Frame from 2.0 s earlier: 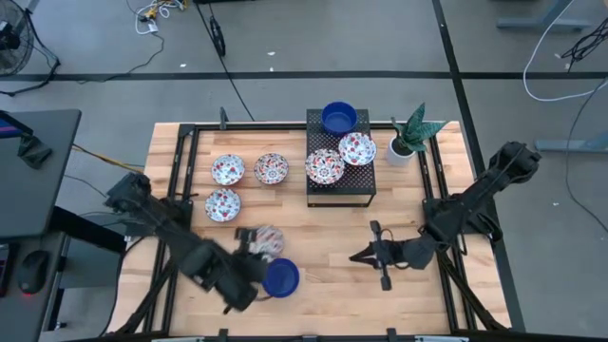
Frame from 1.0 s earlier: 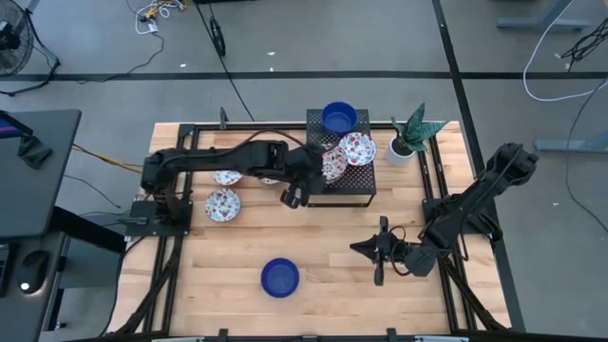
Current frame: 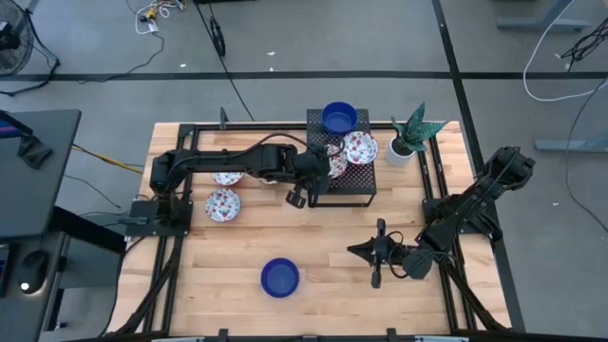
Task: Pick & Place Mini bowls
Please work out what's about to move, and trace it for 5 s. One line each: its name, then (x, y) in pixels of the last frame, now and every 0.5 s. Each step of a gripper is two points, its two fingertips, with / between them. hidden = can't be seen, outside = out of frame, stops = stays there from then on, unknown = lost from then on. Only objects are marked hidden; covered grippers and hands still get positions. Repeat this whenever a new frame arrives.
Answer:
robot's left gripper: (320, 176)/(319, 178) (321, 173)/(318, 180) (325, 169)/(321, 179) (327, 178)/(326, 183) (329, 182)/(329, 182) (338, 181)/(338, 181) (340, 180)/(340, 180) (288, 201)/(288, 201) (237, 226)/(238, 226) (228, 211)/(233, 221) (230, 213)/(233, 221)
robot's right gripper: (347, 250)/(347, 249) (347, 250)/(347, 249) (347, 250)/(348, 249) (347, 250)/(348, 249) (347, 250)/(348, 249) (347, 250)/(348, 249) (348, 249)/(348, 249) (348, 249)/(348, 249) (342, 236)/(342, 235) (334, 227)/(335, 227) (334, 227)/(334, 226)

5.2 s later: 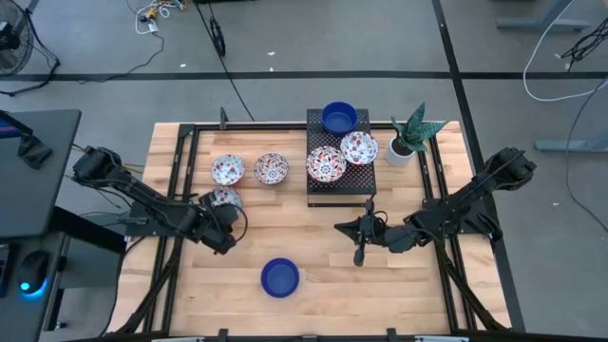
floral bowl with red outside: (224, 203) (222, 202) (224, 204) (247, 218) (269, 232) (292, 246) (292, 246) (295, 244) (315, 244) (352, 244) (372, 187)
robot's left gripper: (230, 214)/(233, 221) (229, 216)/(231, 223) (231, 220)/(231, 221) (261, 246)/(261, 246) (277, 254)/(277, 254) (283, 258)/(283, 259) (284, 257)/(284, 258) (286, 253)/(285, 254) (288, 243)/(287, 250) stops
robot's right gripper: (334, 227)/(335, 226) (334, 227)/(335, 226) (334, 227)/(334, 227) (333, 246)/(333, 245) (324, 256)/(322, 248) (307, 264)/(301, 251) (302, 257)/(298, 247) (305, 254)/(304, 253) (317, 255)/(317, 255) (360, 265)/(360, 265) (377, 205)/(377, 205)

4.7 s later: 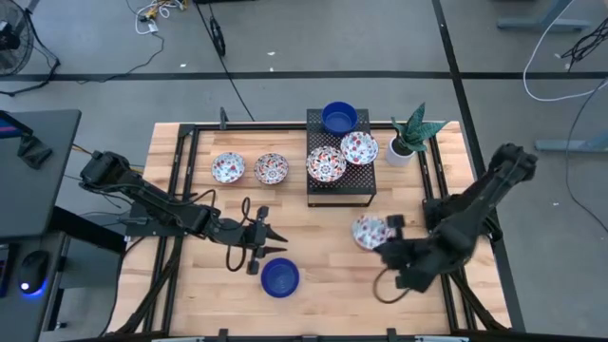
floral bowl with red outside: (371, 232) (372, 157) (361, 143) stops
robot's right gripper: (375, 250)/(375, 250) (374, 178)/(374, 178) (360, 160)/(360, 160) (360, 160)/(360, 160) (359, 159)/(359, 159) (359, 161)/(360, 158) (360, 167)/(362, 157) (359, 161)/(359, 160) (359, 159)/(359, 159) stops

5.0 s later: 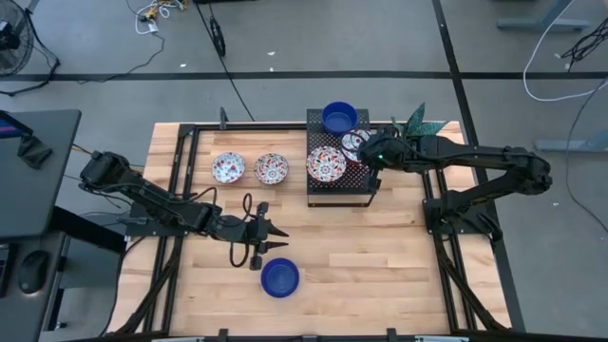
blue bowl: (279, 277) (279, 277) (279, 277) (279, 277) (276, 273) (290, 261) (309, 250) (319, 242) (320, 244) (354, 256) (349, 218)
robot's left gripper: (289, 236)/(288, 244) (286, 244)/(285, 252) (262, 291)/(259, 299) (268, 284)/(263, 298) (265, 284)/(262, 291) (278, 281)/(278, 281) (305, 269)/(305, 269) (309, 259)/(308, 260) (313, 257)/(312, 258) (304, 246)/(300, 253) (301, 242)/(300, 247)
robot's right gripper: (361, 155)/(361, 155) (344, 187)/(344, 187) (337, 242)/(337, 242) (336, 243)/(336, 243) (335, 241)/(335, 240) (333, 246)/(333, 245) (327, 267)/(323, 257) (332, 267)/(327, 256) (328, 262)/(327, 258) (358, 274)/(358, 274) (349, 219)/(348, 218)

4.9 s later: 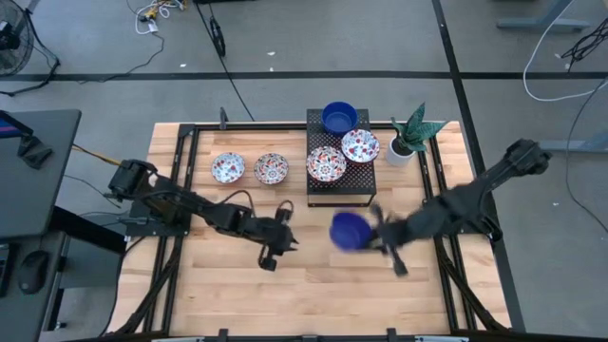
blue bowl: (351, 232) (345, 163) (340, 108) (341, 111) (340, 115) stops
robot's left gripper: (298, 244)/(296, 249) (303, 216)/(304, 220) (297, 209)/(298, 212) (297, 211)/(298, 214) (297, 211)/(298, 214) (297, 212)/(299, 215) (291, 213)/(292, 216) (258, 189)/(258, 189) (262, 180)/(264, 189) (274, 181)/(275, 191) (275, 181)/(276, 185)
robot's right gripper: (355, 251)/(354, 251) (334, 138)/(334, 137) (329, 120)/(330, 120) (330, 122)/(330, 122) (330, 125)/(331, 124) (328, 127)/(332, 121) (327, 156)/(328, 152) (339, 254)/(338, 254) (334, 245)/(334, 244) stops

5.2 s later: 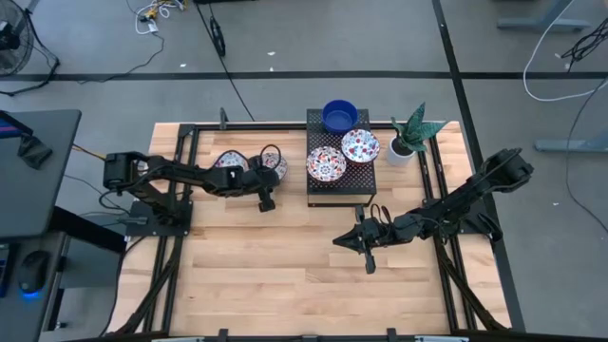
red floral patterned bowl: (270, 168) (271, 180) (303, 155) (329, 164) (328, 160) (329, 158) (329, 158) (328, 157) (328, 161) stops
robot's left gripper: (276, 183)/(276, 184) (275, 196)/(276, 196) (301, 173)/(301, 174) (326, 182)/(326, 183) (326, 175)/(325, 176) (328, 175)/(328, 176) (328, 175)/(328, 176) (327, 174)/(327, 175) (327, 178)/(327, 180) (327, 174)/(327, 179) (329, 175)/(327, 186)

